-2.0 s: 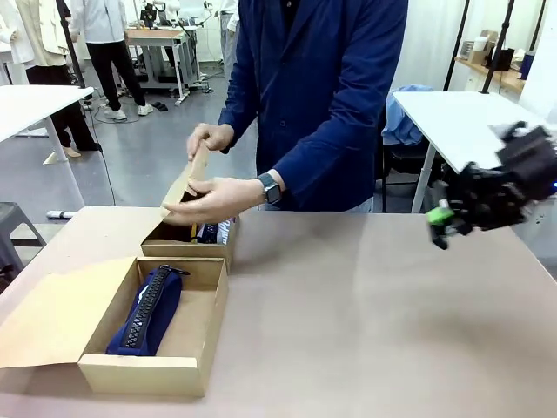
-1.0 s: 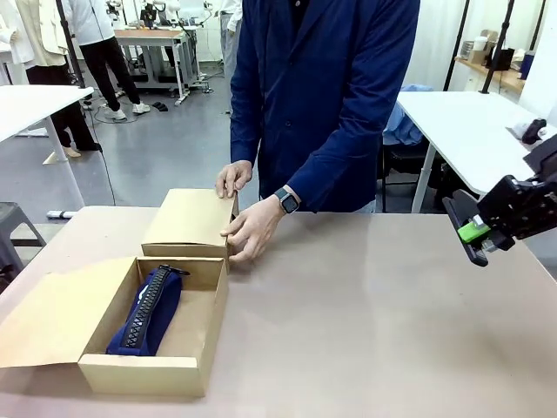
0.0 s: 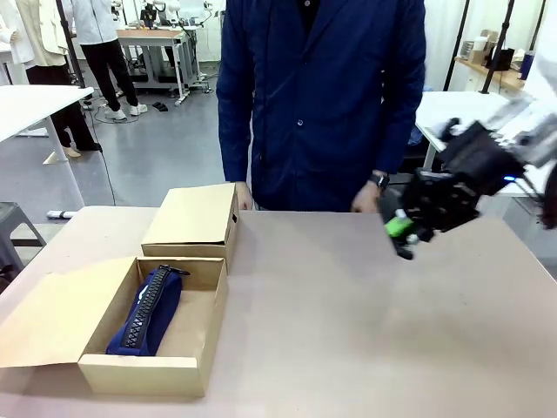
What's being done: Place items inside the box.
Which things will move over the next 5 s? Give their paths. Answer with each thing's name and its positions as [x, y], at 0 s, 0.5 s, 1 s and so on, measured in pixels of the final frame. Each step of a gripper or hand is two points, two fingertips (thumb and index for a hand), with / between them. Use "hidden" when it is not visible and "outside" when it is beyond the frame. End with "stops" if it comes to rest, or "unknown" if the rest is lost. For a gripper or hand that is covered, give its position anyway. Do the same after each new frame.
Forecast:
black stapler: [396, 224] [250, 247] [214, 284] [206, 296] [198, 308] [191, 307] [195, 326] [201, 330] stops
hand on the left: [250, 209]/[245, 215] outside outside outside outside [277, 212]/[270, 219] [281, 212]/[274, 219] [288, 212]/[281, 219] outside [272, 212]/[265, 219] [272, 212]/[265, 219]
hand on the right: [352, 210]/[359, 217] outside [364, 212]/[369, 219] [365, 212]/[371, 220] [367, 212]/[372, 220] [376, 212]/[382, 220] [384, 212]/[389, 220] [392, 213]/[397, 220] [395, 213]/[400, 220] [381, 213]/[386, 220] [376, 212]/[382, 220]
robot's right gripper: [394, 240]/[379, 232] [258, 260]/[240, 256] [227, 290]/[209, 290] [214, 300]/[194, 301] [206, 312]/[185, 313] [200, 312]/[179, 313] [216, 304]/[165, 307] [215, 300]/[165, 303] [256, 275]/[205, 272] [355, 245]/[329, 229] [452, 226]/[440, 195]

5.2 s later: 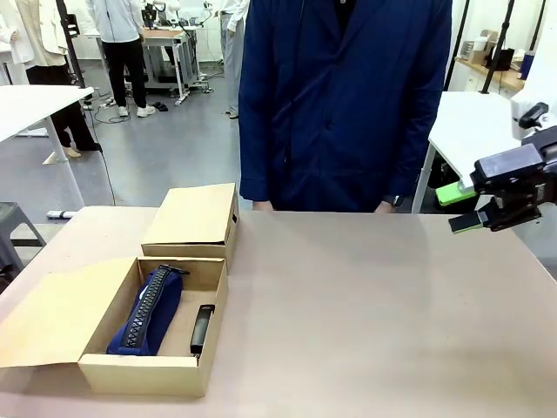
robot's left gripper: outside outside outside outside outside [78, 227]/[96, 246] [70, 216]/[85, 201] [66, 217]/[80, 196] outside/[18, 263] outside/[0, 280] outside/[2, 290]
robot's right gripper: [448, 227]/[436, 198] [493, 258]/[484, 223] outside outside stops

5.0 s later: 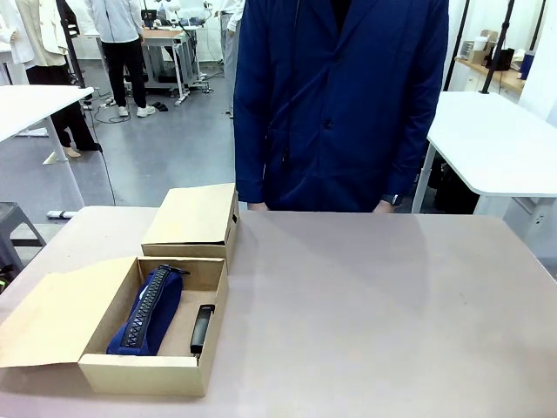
cardboard box with hinged lid: [124, 325] [124, 325] [124, 325] [124, 325] [124, 325] [124, 325] [124, 325] [118, 319] [120, 313] [128, 307] [137, 304]
robot's left gripper: outside/[2, 290] outside outside outside outside/[22, 313] outside/[28, 314] [2, 360]/[38, 325] [11, 355]/[51, 320] [11, 326]/[55, 288] [3, 321]/[49, 277] [69, 317]/[107, 272]

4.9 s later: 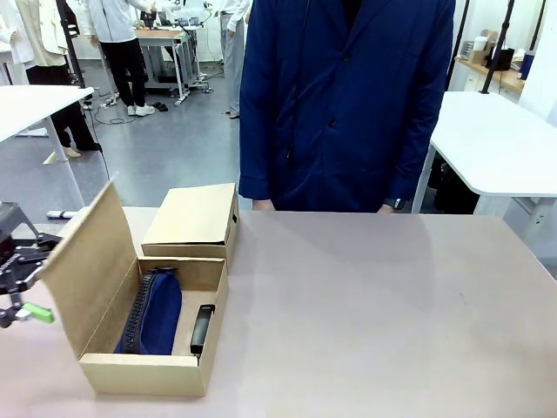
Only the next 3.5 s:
cardboard box with hinged lid: [135, 302] [145, 310] [155, 317] stops
robot's left gripper: [56, 319]/[96, 274] [112, 322]/[145, 280] [138, 302]/[163, 261] [146, 314]/[169, 274] [146, 321]/[170, 281] [83, 334]/[119, 303] outside/[45, 295] [11, 207]/[39, 236]

